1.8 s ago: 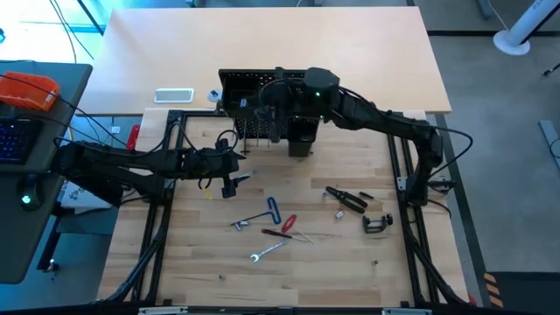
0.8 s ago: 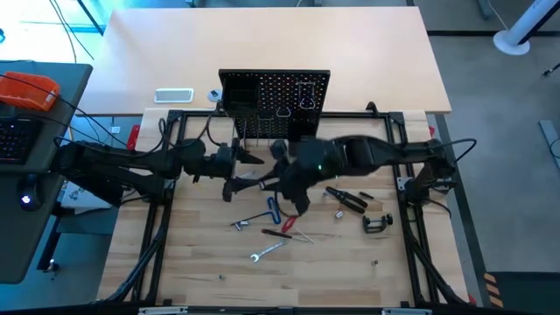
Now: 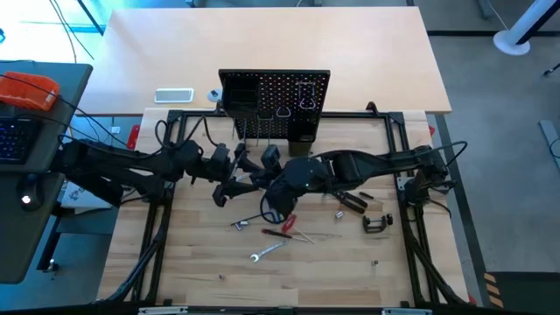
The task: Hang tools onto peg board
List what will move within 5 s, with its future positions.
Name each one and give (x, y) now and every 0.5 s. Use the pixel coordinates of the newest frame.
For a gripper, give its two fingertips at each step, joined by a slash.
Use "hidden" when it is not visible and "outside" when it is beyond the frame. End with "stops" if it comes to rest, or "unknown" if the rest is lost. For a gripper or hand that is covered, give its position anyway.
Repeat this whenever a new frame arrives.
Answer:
small dark bit: (251, 177) (248, 171) (248, 171) (250, 171) (254, 174) (255, 176) (256, 178) (255, 176) (245, 154) (244, 121) (255, 99)
robot's left gripper: (266, 172)/(259, 188) (264, 174)/(259, 186) (264, 176)/(259, 187) (264, 177)/(259, 187) (263, 178)/(260, 186) (262, 181)/(261, 184) (262, 181)/(261, 184) (256, 180)/(254, 183) (246, 153)/(246, 157) (244, 108)/(246, 113) (255, 90)/(256, 94)
robot's right gripper: (253, 181)/(251, 177) (254, 178)/(252, 174) (256, 179)/(255, 175) (258, 178)/(256, 175) (258, 180)/(256, 176) (259, 179)/(258, 176) (260, 178)/(257, 171) (264, 169)/(262, 158) (279, 159)/(278, 148) (287, 169)/(286, 157) (293, 169)/(293, 157)

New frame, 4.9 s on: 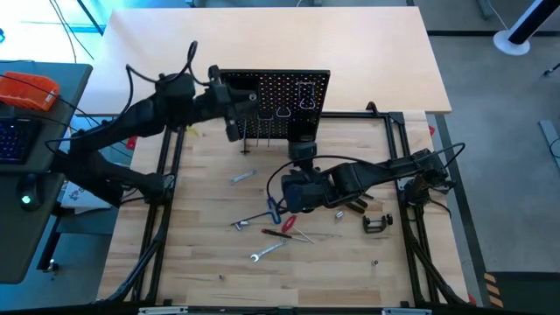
large silver socket: (244, 223) (244, 223) (244, 223) (244, 223) (244, 223) (244, 223) (244, 223) (244, 223) (248, 225) (257, 225) (261, 225)
slim silver socket: (238, 227) (238, 227) (238, 227) (238, 227) (238, 227) (238, 227) (238, 227) (238, 227) hidden (239, 247) (240, 249)
robot's left gripper: (256, 93)/(257, 97) (247, 86)/(249, 90) (246, 85)/(249, 92) (243, 84)/(248, 95) (236, 132)/(233, 145) (240, 181)/(236, 192) (232, 209)/(228, 218) (235, 220)/(231, 228) (241, 224)/(237, 232) (241, 226)/(241, 226) (241, 224)/(241, 224)
robot's right gripper: (292, 169)/(291, 157) (293, 169)/(293, 157) (293, 169)/(293, 157) (294, 169)/(294, 157) (299, 170)/(298, 158) (313, 171)/(313, 158) (316, 175)/(316, 162) (316, 174)/(316, 161) (316, 174)/(316, 161) (315, 175)/(316, 161) (313, 178)/(313, 165)

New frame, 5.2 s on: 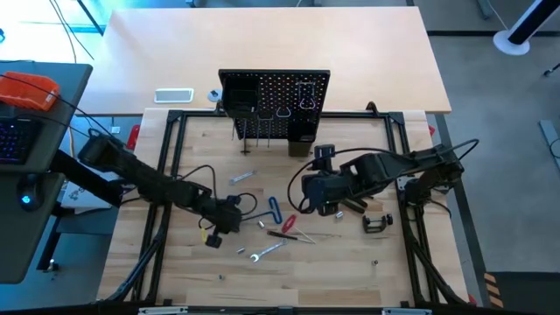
large silver socket: (261, 225) (261, 225) (261, 225) (261, 225) hidden hidden hidden hidden hidden (277, 196) (274, 191)
slim silver socket: (241, 250) (246, 256) (251, 261) hidden hidden hidden hidden hidden hidden hidden hidden
blue T-handle hex key: (266, 213) (266, 213) (266, 213) (266, 213) (266, 213) (266, 213) hidden hidden (274, 202) stops
robot's left gripper: (239, 232)/(238, 234) (244, 250)/(241, 259) (253, 246)/(250, 255) (260, 225)/(260, 232) (261, 221)/(261, 228) (264, 213)/(264, 219) (268, 211)/(268, 217) (268, 211)/(268, 218) (268, 205)/(268, 212) (265, 184)/(266, 191) (272, 180)/(272, 186)
robot's right gripper: (309, 184)/(308, 170) (296, 204)/(293, 192) (284, 210)/(281, 198) (283, 225)/(279, 214) (276, 221)/(273, 210) (271, 223)/(269, 213) (270, 216)/(269, 205) (269, 214)/(269, 208) (276, 209)/(275, 204) (273, 203)/(272, 197) (272, 194)/(272, 188)

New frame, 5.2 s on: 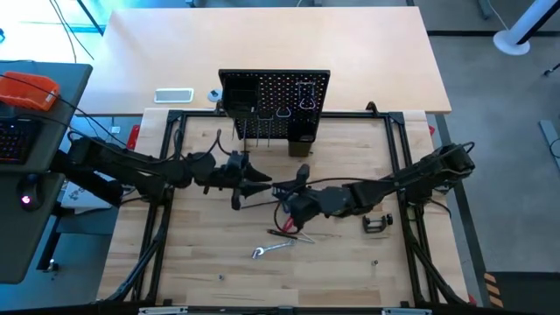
large silver socket: (273, 187) (270, 185) (268, 184) (268, 183) (268, 183) (268, 179) (260, 164) (247, 132) (245, 101) (244, 93) (243, 96)
robot's left gripper: (272, 180)/(271, 186) (272, 179)/(271, 185) (272, 181)/(270, 186) (275, 180)/(273, 185) (274, 181)/(274, 184) (274, 180)/(273, 182) (265, 169)/(265, 172) (245, 127)/(245, 131) (248, 96)/(250, 99) (243, 90)/(246, 94) (243, 90)/(247, 96)
robot's right gripper: (272, 191)/(273, 185) (270, 190)/(270, 184) (268, 188)/(268, 182) (267, 187)/(267, 181) (268, 187)/(268, 182) (269, 181)/(270, 174) (279, 168)/(282, 161) (285, 170)/(287, 163) stops

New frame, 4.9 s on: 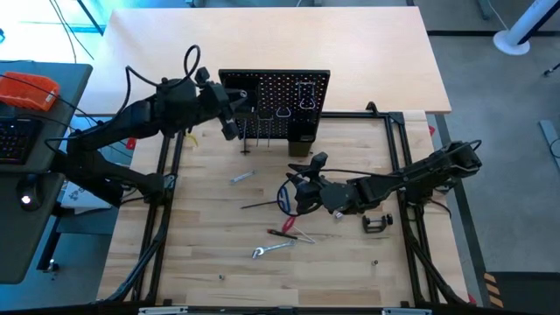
robot's left gripper: (243, 90)/(246, 96) (242, 84)/(248, 96) (235, 121)/(237, 136) (231, 184)/(227, 198) (234, 225)/(230, 237) (226, 250)/(222, 261) (222, 272)/(217, 282) (225, 269)/(220, 279) (224, 276)/(223, 277) (229, 276)/(226, 281) (240, 275)/(235, 285)

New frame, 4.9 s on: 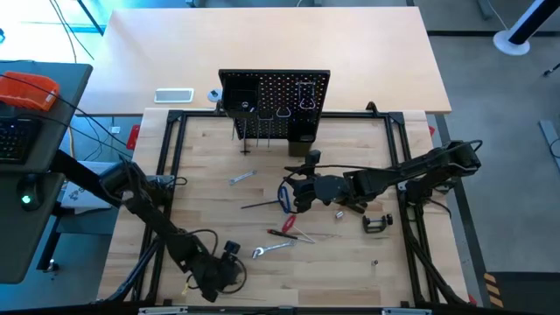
robot's left gripper: (241, 273)/(236, 284) (245, 276)/(240, 286) (244, 280)/(242, 283) (245, 266)/(244, 269) (241, 237)/(239, 241) (249, 203)/(247, 207) (259, 202)/(257, 205) (267, 201)/(265, 203) (273, 206)/(271, 209) stops
robot's right gripper: (283, 177)/(285, 168) (284, 177)/(285, 169) (284, 177)/(286, 169) (286, 175)/(287, 167) (287, 176)/(288, 168) (280, 206)/(278, 198) (271, 217)/(269, 208) (268, 214)/(266, 203) (268, 210)/(266, 198) (266, 206)/(265, 199) (266, 204)/(265, 198)

